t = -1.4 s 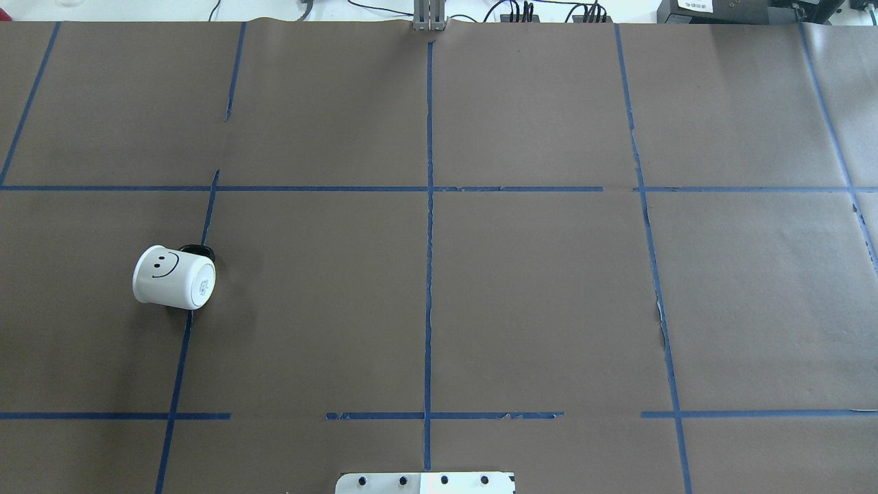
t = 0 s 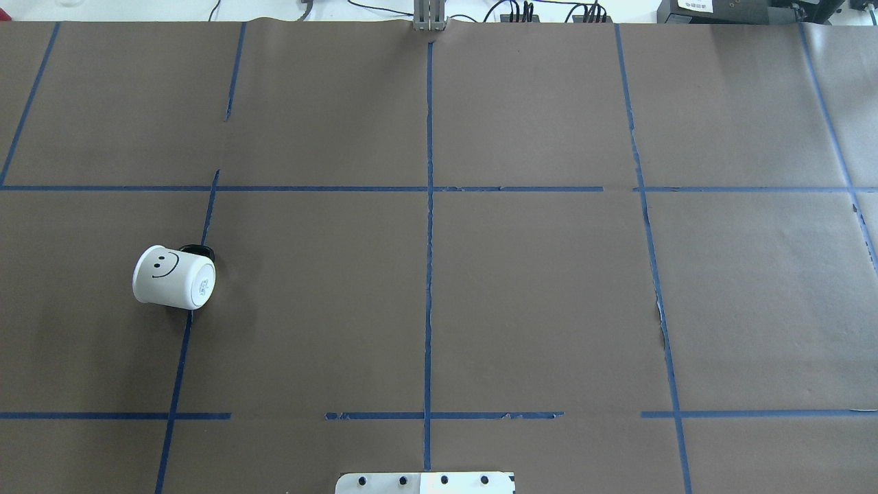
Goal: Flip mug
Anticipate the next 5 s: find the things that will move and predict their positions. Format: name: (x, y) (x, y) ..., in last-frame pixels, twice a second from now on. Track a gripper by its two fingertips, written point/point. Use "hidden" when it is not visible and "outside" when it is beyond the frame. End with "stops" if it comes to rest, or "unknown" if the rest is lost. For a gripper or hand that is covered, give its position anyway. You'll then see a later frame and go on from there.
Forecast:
white smiley mug with black handle: (174, 277) (174, 277) (174, 277) (174, 277) (175, 278) (175, 281) (176, 284) (189, 279) (215, 263) (261, 244) (316, 226)
robot's left gripper: outside outside outside/(11, 248) (32, 277)/(59, 270) (108, 273)/(122, 271) (154, 288)/(156, 290) (175, 282)/(174, 278) (189, 277)/(188, 273) (220, 252)/(220, 251) (272, 228)/(273, 226) (344, 206)/(346, 205)

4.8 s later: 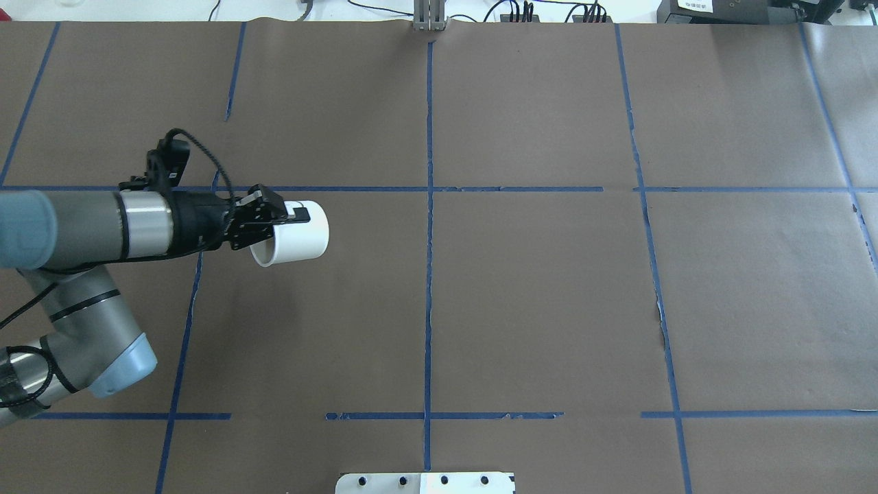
white smiley mug with black handle: (289, 233) (343, 218) (385, 237) (403, 248) stops
robot's left gripper: (307, 216)/(308, 215) (371, 201)/(373, 200) (420, 209)/(422, 209) (420, 252)/(441, 247) (382, 212)/(439, 198) (184, 148)/(246, 151) outside outside outside outside outside

